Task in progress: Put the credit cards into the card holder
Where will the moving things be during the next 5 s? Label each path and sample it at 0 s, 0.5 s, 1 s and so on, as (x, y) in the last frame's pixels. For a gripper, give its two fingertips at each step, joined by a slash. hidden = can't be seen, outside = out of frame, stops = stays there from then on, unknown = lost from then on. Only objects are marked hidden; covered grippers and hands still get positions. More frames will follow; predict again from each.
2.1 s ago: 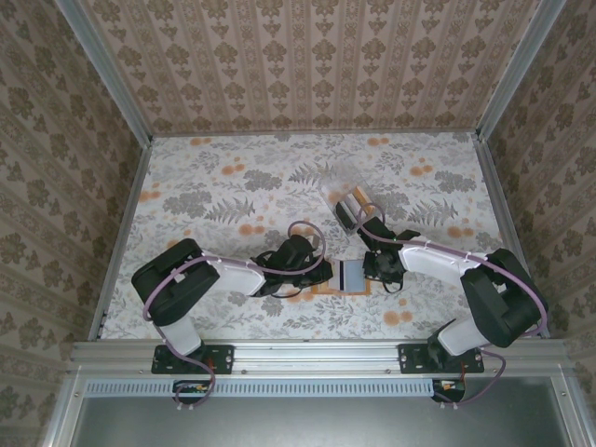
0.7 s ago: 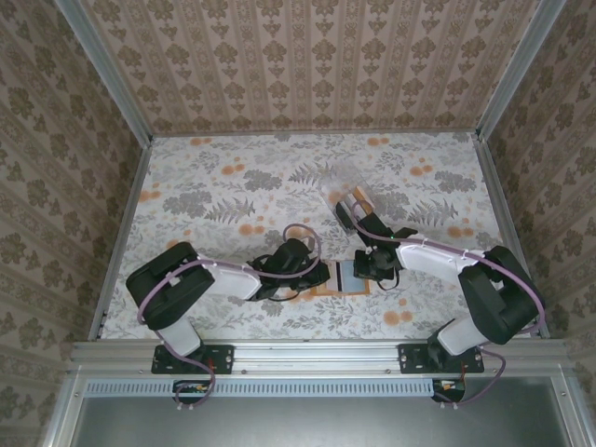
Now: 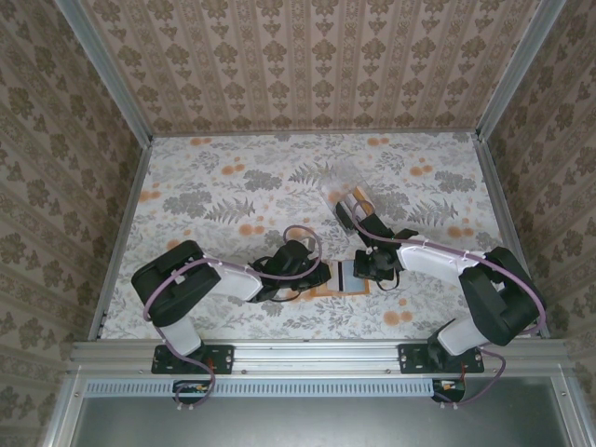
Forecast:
white card with black stripe: (334, 276) (340, 275) (340, 275) (340, 275) (343, 276) stops
robot's left gripper: (330, 274)/(330, 274) (335, 273)/(335, 273) (333, 273)/(340, 271) (328, 274)/(332, 273) (332, 274)/(336, 273) (338, 274)/(342, 273) (339, 275)/(343, 273) (328, 276)/(334, 274) (321, 270)/(329, 268) (299, 242)/(313, 238) (285, 242)/(300, 236)
robot's right gripper: (358, 274)/(364, 275) (358, 274)/(364, 275) (357, 273)/(363, 275) (356, 273)/(362, 275) (355, 273)/(362, 276) (355, 274)/(362, 276) (356, 274)/(362, 276) (357, 274)/(363, 276) (354, 259)/(364, 262) (347, 221)/(361, 221) (344, 208)/(357, 206)

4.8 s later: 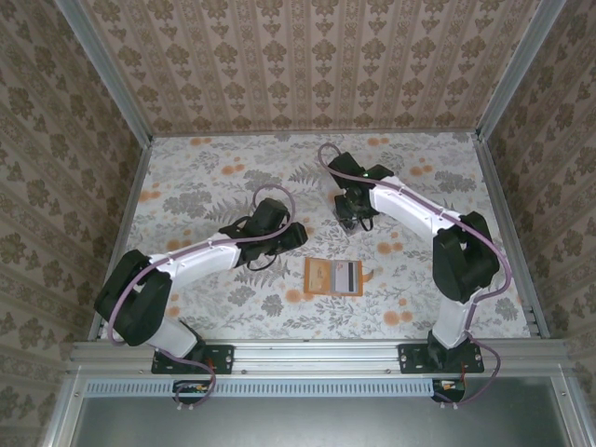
robot's left gripper: (287, 241)/(302, 236) (286, 242)/(300, 237) (286, 242)/(301, 237) (286, 242)/(301, 237) (286, 242)/(301, 237) (271, 242)/(285, 236) (266, 245)/(281, 238) stops
robot's right gripper: (347, 215)/(359, 213) (358, 197)/(378, 197) (358, 187)/(378, 193) (357, 193)/(376, 199) (353, 197)/(371, 203) (327, 205)/(342, 202) (329, 216)/(341, 211) (332, 216)/(342, 210) (335, 215)/(345, 209) (338, 214)/(347, 208) (342, 213)/(350, 208)

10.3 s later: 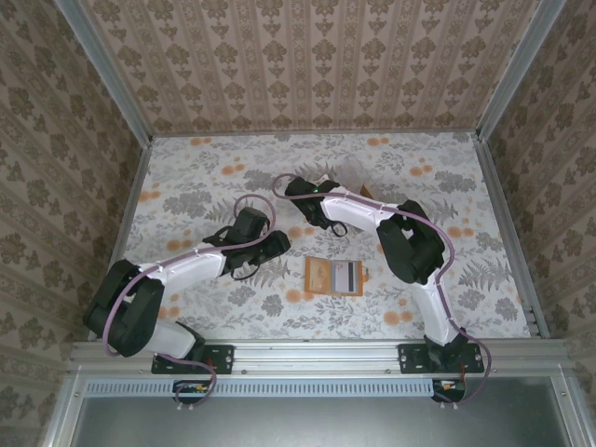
black card: hidden hidden (335, 204) (331, 210) (327, 215) (325, 218) (324, 218) (325, 218) (337, 237) (357, 268) (361, 273)
clear plastic card box: (353, 195) (361, 192) (364, 194) stops
robot's left gripper: (271, 251)/(285, 244) (271, 251)/(285, 244) (273, 246)/(287, 239) (293, 226)/(307, 218) (311, 222)/(319, 216) (316, 218)/(320, 214) (316, 217)/(320, 214) (317, 215)/(320, 212) (312, 223)/(319, 217) (297, 258)/(310, 254) (299, 267)/(310, 264)
robot's right gripper: (349, 204)/(353, 202) (350, 208)/(351, 208) (351, 201)/(351, 201) (347, 213)/(348, 213) (334, 212)/(334, 213) (331, 211)/(331, 212) (330, 211)/(331, 212) (326, 213)/(329, 214) (341, 226)/(342, 226) (361, 266)/(361, 267) (362, 267)/(363, 267)

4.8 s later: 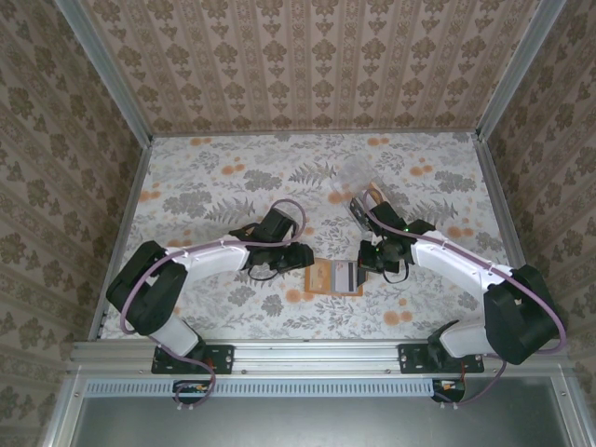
white card with black stripe: (346, 277) (344, 276) (342, 274) (343, 275) (343, 276) (341, 276) (338, 275) (334, 274) (328, 273) (321, 274) (318, 275)
black card: (361, 273) (360, 273) (357, 271) (351, 268) (356, 270) (355, 271) (352, 269) (347, 265) (339, 261) (335, 262) (335, 270)
robot's right gripper: (363, 266)/(363, 266) (361, 270)/(362, 270) (358, 265)/(359, 266) (353, 264)/(354, 264) (359, 263)/(360, 264) (360, 268)/(361, 268) (353, 263)/(354, 264) (348, 259)/(349, 259) (340, 256)/(342, 257) (334, 257)/(335, 258) (338, 267)/(339, 267)

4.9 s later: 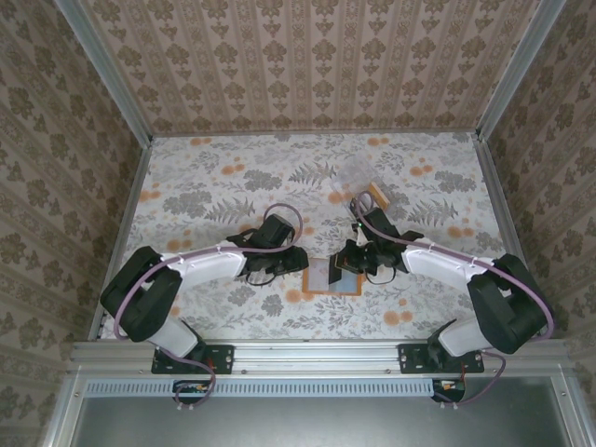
black card: (335, 269) (335, 272) (334, 274) (331, 274) (328, 274) (321, 275) (322, 276) (319, 277) stops
robot's right gripper: (337, 265)/(338, 265) (337, 271)/(339, 271) (335, 268)/(336, 268) (334, 270)/(335, 271) (330, 270)/(331, 271) (323, 272)/(326, 274) (323, 272)/(333, 276) (325, 275)/(330, 277) (322, 274)/(326, 276) (320, 273)/(323, 276) (330, 272)/(338, 275)

